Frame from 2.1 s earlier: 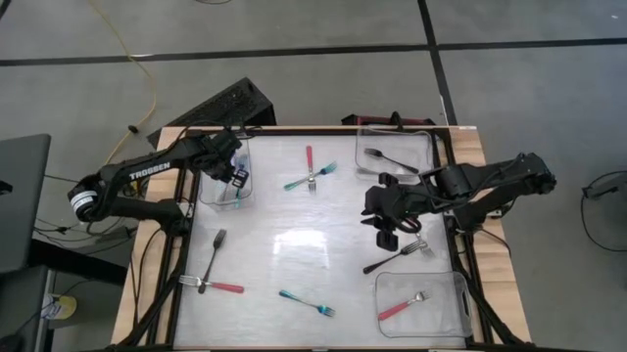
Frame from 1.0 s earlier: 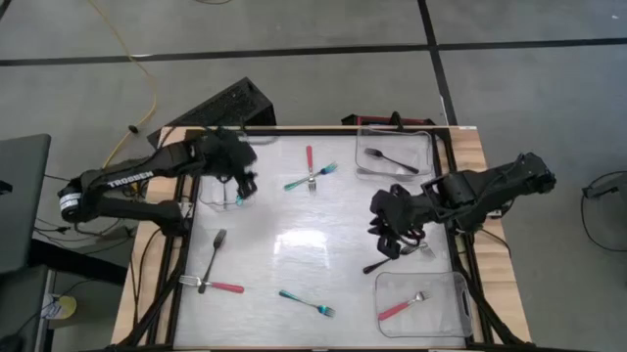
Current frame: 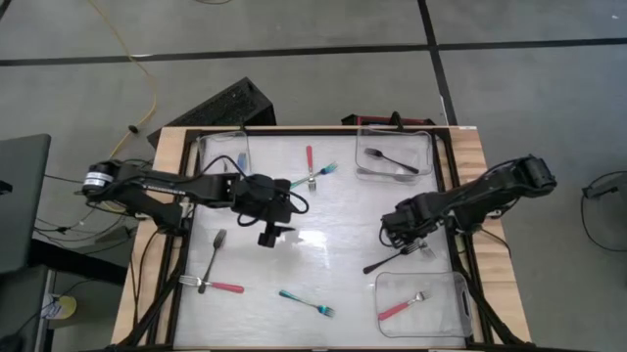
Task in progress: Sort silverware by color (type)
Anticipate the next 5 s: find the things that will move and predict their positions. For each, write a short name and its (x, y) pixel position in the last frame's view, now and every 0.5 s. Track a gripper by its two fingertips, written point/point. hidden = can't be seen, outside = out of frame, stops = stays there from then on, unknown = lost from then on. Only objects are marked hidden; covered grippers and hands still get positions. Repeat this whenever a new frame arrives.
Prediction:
red-handled fork: (416, 236) (416, 236) (407, 234) (381, 227) (391, 263) (413, 305) (413, 309) (412, 304) (414, 296) stops
black fork: (394, 257) (394, 257) (391, 257) (379, 254) (374, 252) stops
robot's left gripper: (297, 213)/(299, 227) (298, 214)/(299, 227) (298, 214)/(299, 227) (298, 215)/(298, 228) (298, 218)/(297, 232) (299, 212)/(300, 226) (299, 212)/(300, 226) (299, 212)/(300, 226) (298, 213)/(299, 227) (297, 229)/(292, 244) (286, 263)/(276, 277)
robot's right gripper: (410, 236)/(422, 230) (411, 237)/(418, 233) (400, 227)/(402, 225) (376, 210)/(378, 208) (399, 283)/(400, 281) (425, 312)/(425, 309) (420, 309)/(420, 305) (419, 302)/(418, 296) (426, 296)/(424, 283) (410, 275)/(413, 261) (402, 238)/(406, 225)

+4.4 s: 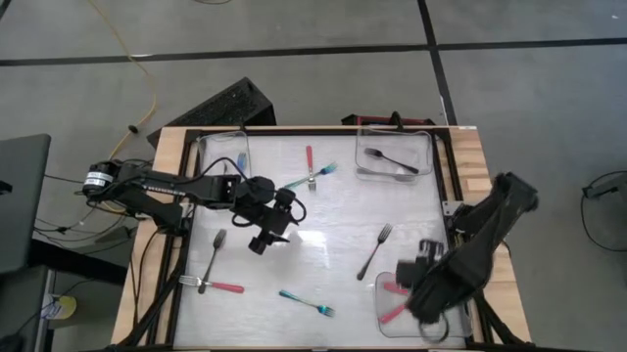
iridescent blue fork: (308, 303) (308, 303) (308, 303) (307, 304) (296, 287) (288, 212) (253, 168) (233, 162) (226, 166) (231, 175) (232, 177)
robot's left gripper: (296, 226)/(293, 241) (287, 252)/(278, 266) (304, 295)/(296, 310) (313, 302)/(309, 315) (300, 291)/(300, 292) (301, 212)/(301, 212) (253, 154)/(253, 154) (230, 160)/(230, 160) (226, 161)/(227, 161) (225, 163)/(230, 161) (249, 167)/(255, 169)
robot's right gripper: (417, 287)/(419, 272) (403, 241)/(408, 227) (405, 242)/(405, 226) (414, 242)/(412, 226) (420, 252)/(419, 236) (404, 238)/(407, 223) (377, 207)/(385, 195) (347, 203)/(354, 191) (339, 199)/(345, 187) stops

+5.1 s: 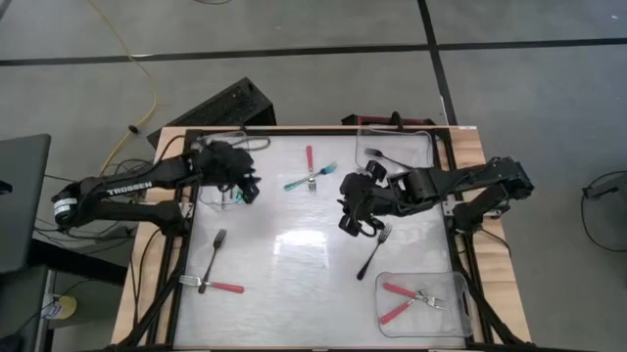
black fork: (212, 260) (212, 260) (212, 260) (212, 260) (212, 260) (213, 258) (213, 257) (221, 257) (250, 247) (289, 212) (338, 189)
robot's left gripper: (255, 171)/(261, 174) (248, 218)/(251, 223) (221, 242)/(228, 246) (209, 239)/(223, 246) (210, 248)/(224, 253) (217, 253)/(224, 257) (222, 256)/(222, 256) (228, 260)/(228, 260) (255, 248)/(255, 248) (302, 214)/(302, 214) (339, 188)/(339, 188)
robot's right gripper: (338, 200)/(345, 188) (338, 198)/(343, 186) (339, 194)/(343, 181) (340, 198)/(344, 185) (343, 203)/(347, 190) (342, 200)/(346, 187) (342, 198)/(346, 185) (342, 198)/(346, 186) (347, 200)/(351, 187) (390, 204)/(394, 191) (400, 194)/(406, 185)

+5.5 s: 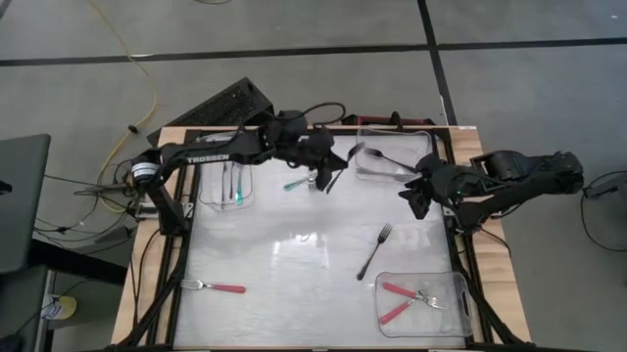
black fork: (344, 167) (344, 156) (370, 152) (376, 156) (381, 160) (384, 163) stops
robot's left gripper: (348, 164)/(348, 164) (347, 148)/(347, 148) (374, 150)/(374, 150) (396, 141)/(396, 141) (387, 146)/(388, 148) (380, 148)/(383, 156) (372, 137)/(375, 147) (340, 124)/(344, 135) (289, 126)/(291, 131) (267, 169)/(268, 175) (279, 177)/(283, 175)
robot's right gripper: (398, 194)/(405, 186) (398, 194)/(405, 186) (400, 191)/(407, 183) (401, 189)/(409, 181) (401, 189)/(409, 181) (401, 189)/(409, 182) (404, 190)/(411, 182) (389, 196)/(396, 187) (364, 224)/(365, 221) (348, 233)/(350, 231) (341, 234)/(343, 232)

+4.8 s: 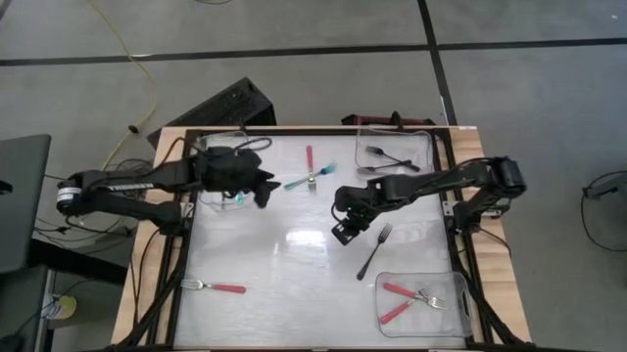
robot's left gripper: (275, 178)/(281, 180) (283, 183)/(285, 190) (282, 193)/(280, 205) (271, 185)/(271, 186) (277, 190)/(278, 198) (305, 174)/(308, 183) (306, 175)/(310, 184) (284, 201)/(284, 212) (224, 268)/(224, 268) (214, 280)/(213, 290) (211, 285)/(212, 298)
robot's right gripper: (343, 234)/(345, 233) (341, 234)/(343, 232) (341, 234)/(343, 232) (341, 234)/(343, 232) (342, 235)/(344, 234) (354, 242)/(355, 240) (359, 242)/(361, 240) (355, 235)/(357, 232) (337, 221)/(338, 218) (335, 231)/(336, 229) (337, 240)/(339, 238)

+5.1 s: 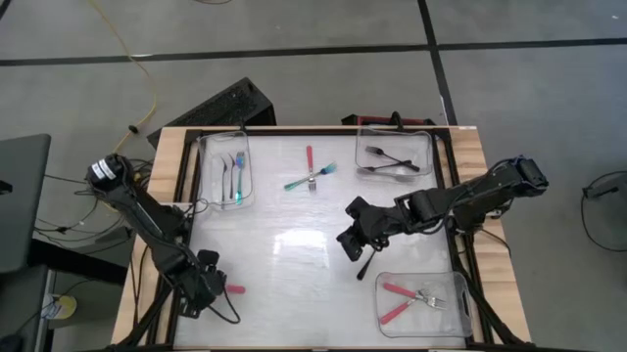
red-handled fork: (214, 286) (214, 286) (248, 276) (281, 266) (310, 258) (317, 255) (324, 252) (372, 265) (400, 281) (427, 296) (417, 298)
robot's left gripper: (210, 285)/(212, 299) (214, 283)/(216, 292) (258, 278)/(258, 278) (306, 258)/(306, 259) (311, 257)/(311, 258) (317, 254)/(317, 255) (318, 248)/(319, 251) (309, 237)/(312, 249) (311, 226)/(315, 237) (311, 226)/(315, 237) (310, 232)/(312, 244)
robot's right gripper: (337, 240)/(339, 238) (344, 245)/(345, 242) (359, 278)/(359, 275) (340, 266)/(340, 260) (326, 265)/(328, 238) (320, 261)/(320, 238) (323, 253)/(323, 246) (391, 276)/(390, 270) (406, 277)/(408, 271) (423, 299)/(425, 293) (428, 310)/(434, 293)

